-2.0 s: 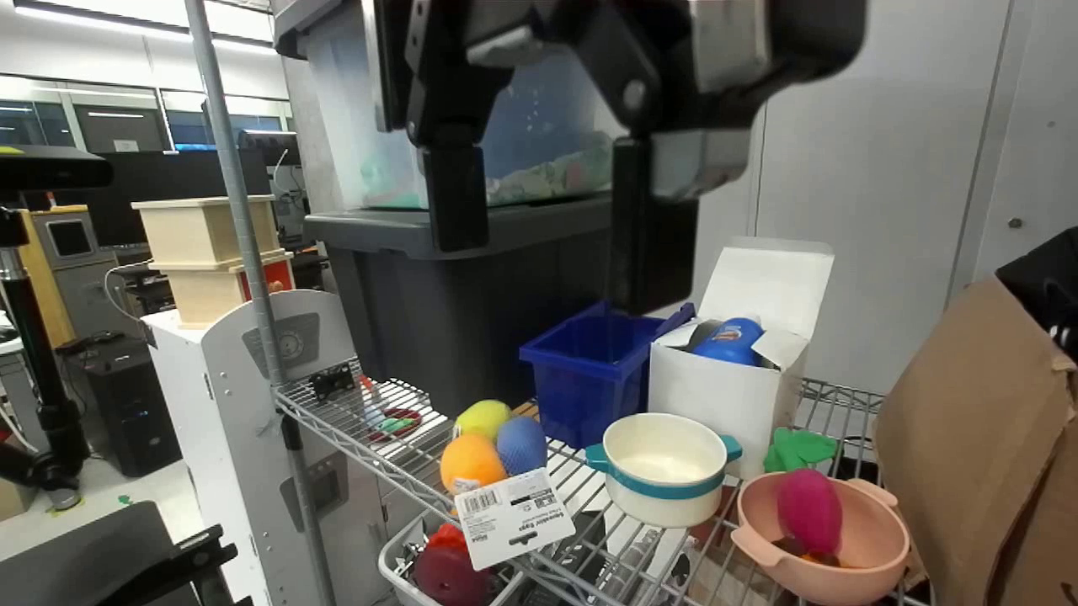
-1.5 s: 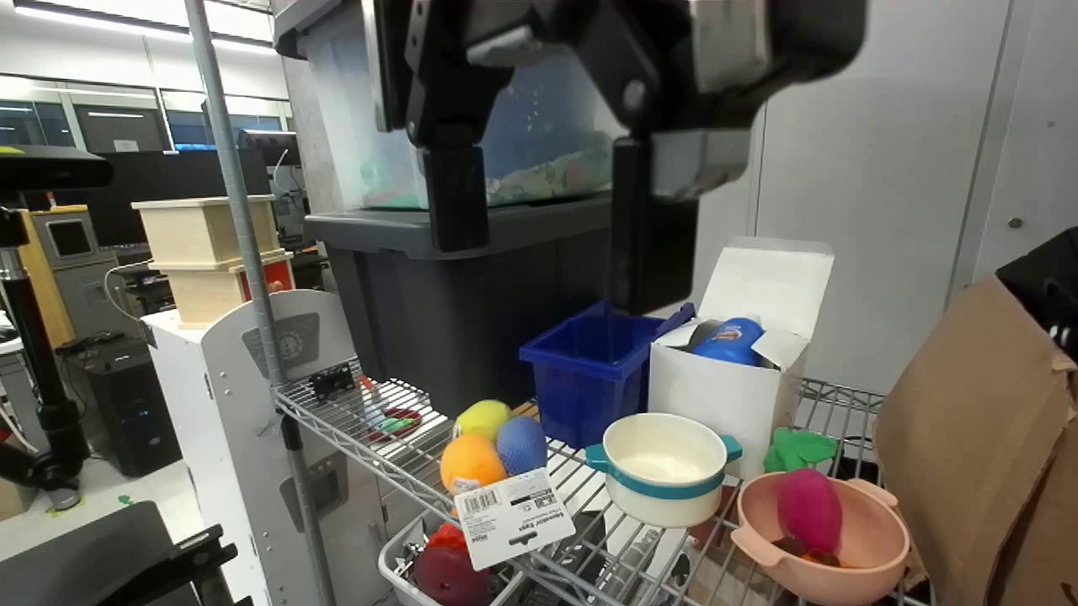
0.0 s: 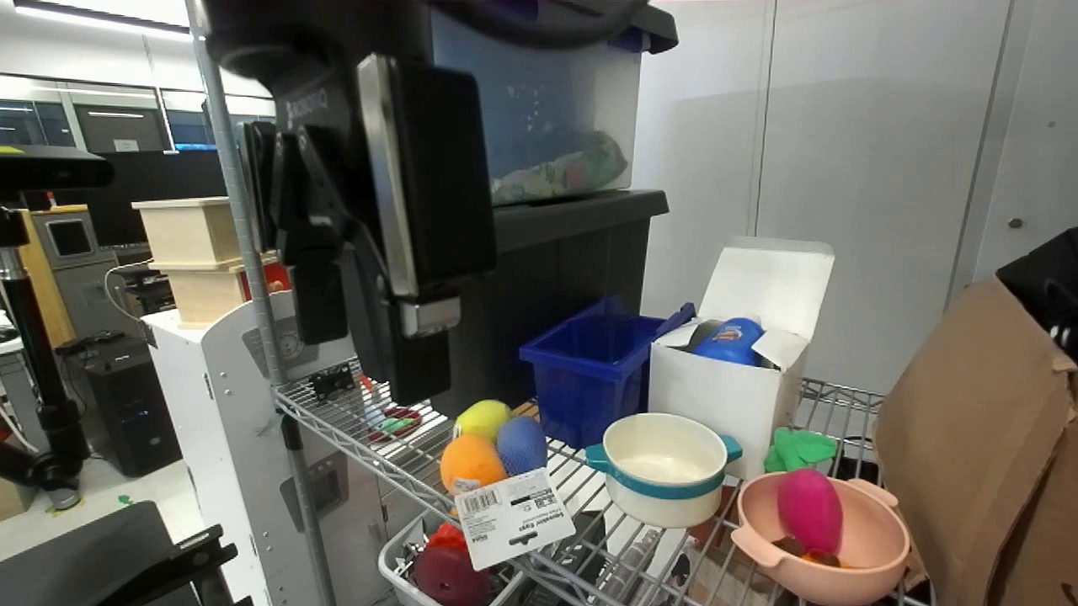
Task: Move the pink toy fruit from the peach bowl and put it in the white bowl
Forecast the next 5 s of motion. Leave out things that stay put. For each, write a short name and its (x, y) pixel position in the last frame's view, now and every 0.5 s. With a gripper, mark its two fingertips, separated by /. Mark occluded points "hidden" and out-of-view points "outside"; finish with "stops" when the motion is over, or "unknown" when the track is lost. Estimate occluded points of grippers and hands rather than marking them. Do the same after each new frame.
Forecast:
pink plush fruit with green leaves: (807, 498) (807, 498) (807, 498) (807, 498) (807, 498) (807, 498) (807, 498) (810, 501) (814, 505) (819, 509) (828, 492)
gripper: (422, 396)/(330, 344) (444, 444)/(359, 392) (537, 464)/(449, 418) (648, 467)/(551, 426) (742, 466)/(636, 429) (814, 453)/(705, 421) (852, 463)/(744, 434) (865, 493)/(758, 461) (856, 519)/(762, 487) (821, 553)/(786, 538) (814, 539)/(813, 538)

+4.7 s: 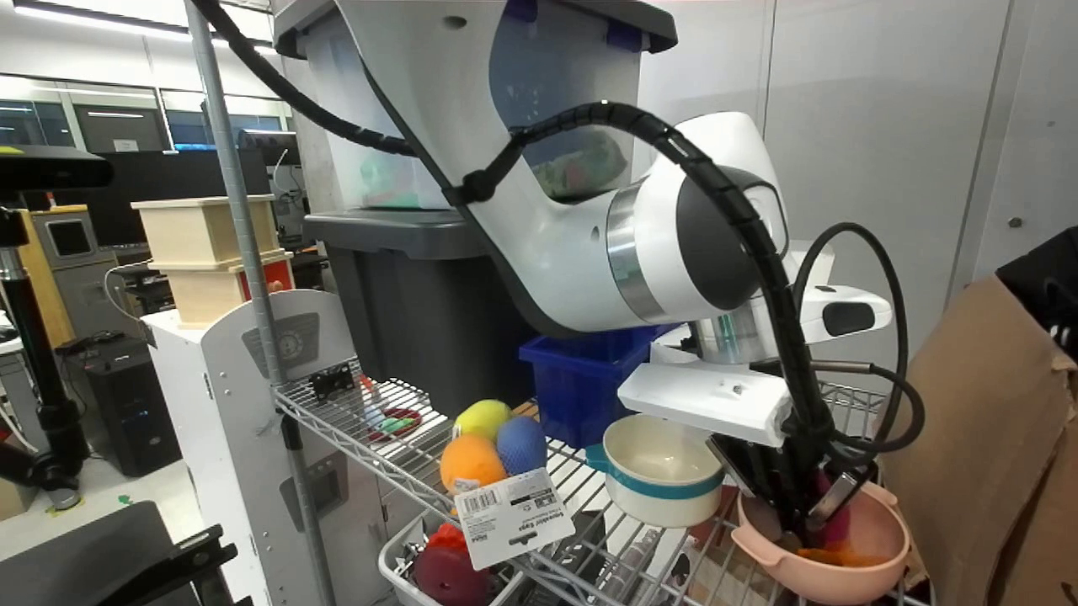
pink plush fruit with green leaves: (820, 510) (831, 483) (812, 440) (791, 396) (744, 356) (676, 360) (667, 408) (653, 447) (647, 458) stops
brown plush toy with orange ribbon: (814, 559) (812, 546) (790, 509) (767, 470) (721, 428) (662, 419) (668, 457) (670, 475) stops
gripper: (812, 549)/(799, 543) (818, 525)/(817, 524) (824, 454)/(823, 454) (805, 416)/(804, 415) (728, 389)/(727, 389) (656, 378)/(655, 378) (663, 406)/(661, 405) (697, 411)/(663, 402) (740, 409)/(661, 391) (726, 470)/(629, 438) (628, 504)/(526, 460)

